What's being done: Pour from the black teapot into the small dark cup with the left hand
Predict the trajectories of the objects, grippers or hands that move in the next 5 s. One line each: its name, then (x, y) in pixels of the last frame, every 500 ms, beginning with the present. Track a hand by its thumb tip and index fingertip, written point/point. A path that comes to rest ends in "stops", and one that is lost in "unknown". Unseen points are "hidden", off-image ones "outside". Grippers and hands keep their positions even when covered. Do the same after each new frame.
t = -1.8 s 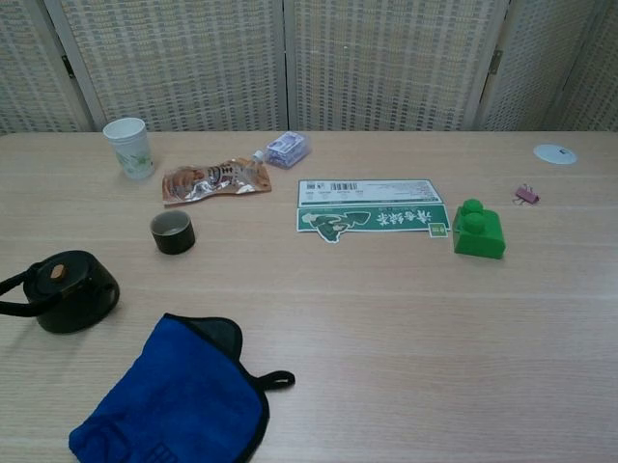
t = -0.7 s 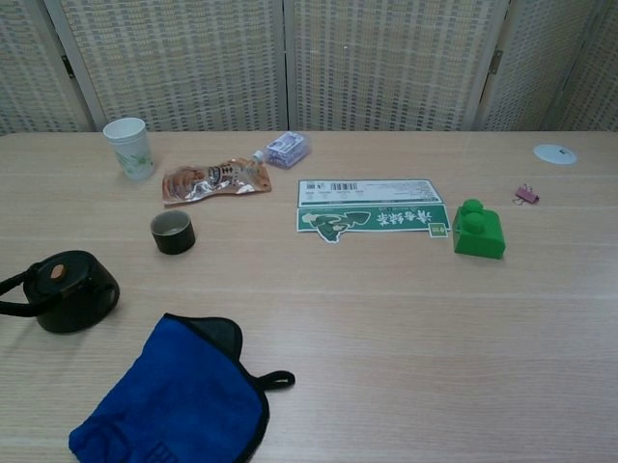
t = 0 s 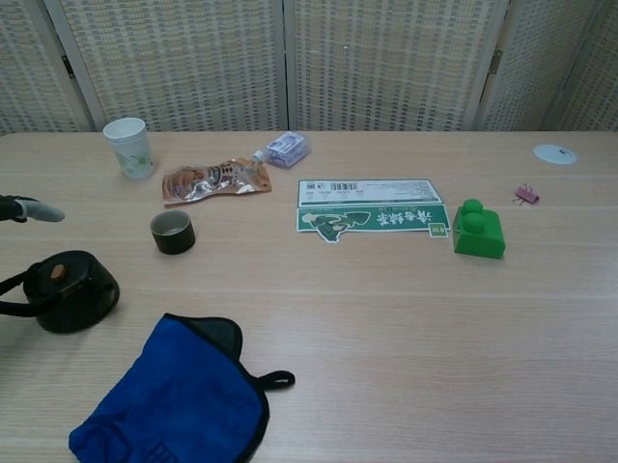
black teapot: (67, 291) (67, 291) (78, 279) (87, 272) (90, 269) (90, 269) (90, 269) (90, 269) (88, 271) stops
left hand: (0, 305)/(62, 216) (2, 317)/(81, 231) (16, 302)/(91, 222) (18, 289)/(92, 211) (10, 295)/(76, 232) (5, 312)/(59, 266) (8, 318)/(56, 276) (11, 323)/(53, 283) (14, 330)/(53, 292) (17, 338)/(45, 305) (21, 340)/(30, 312)

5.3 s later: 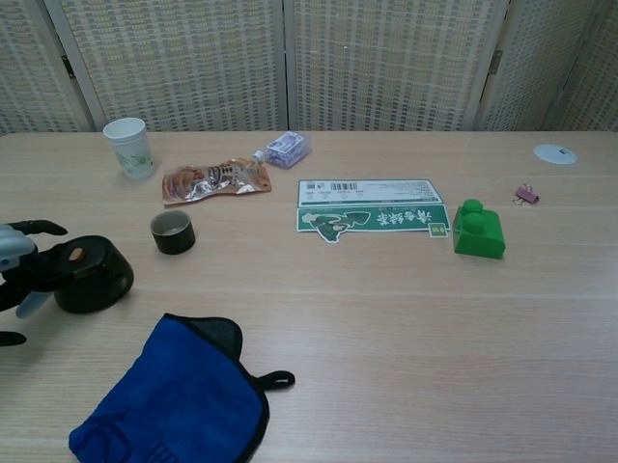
black teapot: (84, 274) (86, 272) (70, 273) (61, 249) (50, 222) (44, 210) (50, 207) (58, 207) (74, 204) (91, 195) (100, 190)
left hand: (23, 340)/(20, 314) (42, 307)/(16, 273) (50, 275)/(19, 239) (66, 220)/(17, 198) (72, 159)/(9, 163) (70, 150)/(6, 150) (74, 162)/(11, 151) (81, 169)/(17, 154) (103, 176)/(45, 159) (123, 172)/(69, 155) (137, 176)/(88, 158)

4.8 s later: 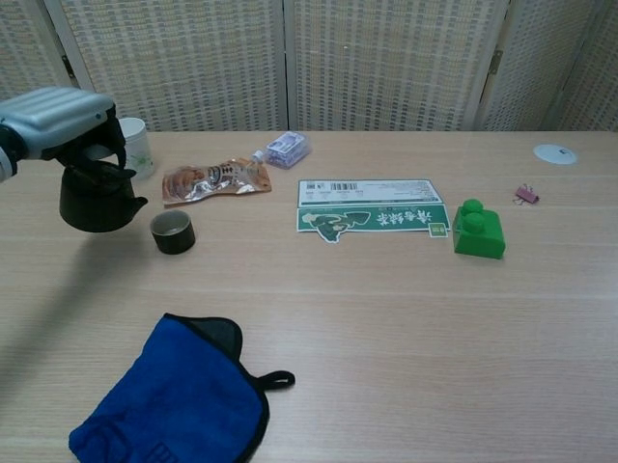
black teapot: (99, 192) (102, 188) (108, 186) (103, 181) (101, 179) (100, 178) (102, 178) (106, 180) (114, 188) (97, 189) (69, 207)
left hand: (133, 174)/(82, 156) (143, 179)/(98, 160) (150, 182)/(107, 165) (146, 180)/(104, 163) (144, 180)/(104, 162) (144, 179)/(103, 162) (146, 179)/(105, 163) (149, 179)/(106, 162) (149, 170)/(96, 154) (117, 142)/(56, 138) (85, 148)/(22, 150)

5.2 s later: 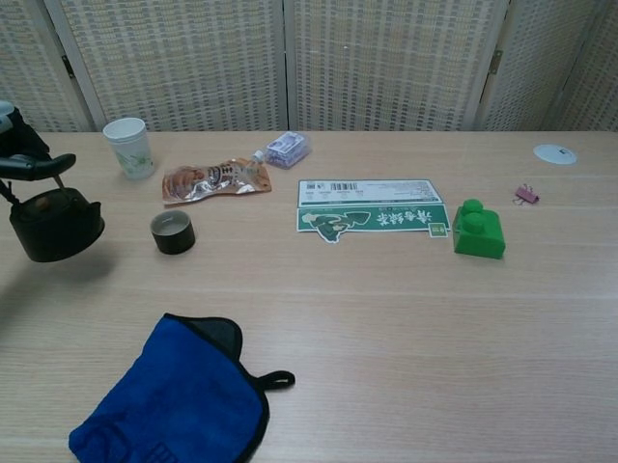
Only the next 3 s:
black teapot: (55, 219) (50, 245) (54, 256) (52, 259) stops
left hand: (72, 159)/(10, 162) (76, 195)/(14, 194) (81, 211)/(16, 209) (77, 209)/(28, 221) (61, 202)/(36, 217) (20, 213)/(24, 176) outside

